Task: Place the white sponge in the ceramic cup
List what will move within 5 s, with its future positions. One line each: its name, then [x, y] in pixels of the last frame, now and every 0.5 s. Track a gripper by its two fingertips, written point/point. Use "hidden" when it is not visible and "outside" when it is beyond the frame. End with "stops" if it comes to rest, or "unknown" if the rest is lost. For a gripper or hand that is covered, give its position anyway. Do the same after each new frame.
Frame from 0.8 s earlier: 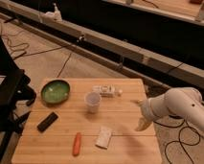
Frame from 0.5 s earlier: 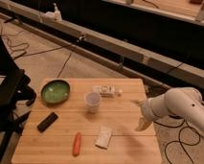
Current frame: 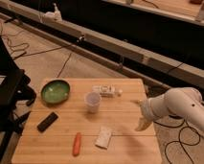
robot's right gripper: [137, 129]/[132, 103] [137, 129]/[132, 103] [137, 129]/[132, 103] [137, 127]/[132, 101] [125, 125]/[113, 103] [116, 131]/[99, 114] [113, 136]/[93, 121] [115, 136]/[95, 123] [114, 138]/[94, 125] [112, 141]/[93, 129] [111, 143]/[96, 133]

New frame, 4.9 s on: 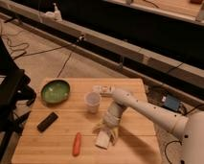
white sponge: [104, 138] [106, 134] [107, 131] [116, 121] [126, 107] [117, 92] [110, 85] [109, 85] [105, 87] [100, 92] [96, 93]
robot's right gripper: [112, 144]/[95, 132] [108, 139]/[102, 134] [110, 131]/[108, 130] [119, 122]/[118, 120] [129, 107]/[128, 106] [125, 93]/[124, 91] [113, 85]/[112, 84] [113, 86]/[112, 85] [109, 86]/[108, 85] [104, 93]/[103, 92] [101, 97]/[96, 89]

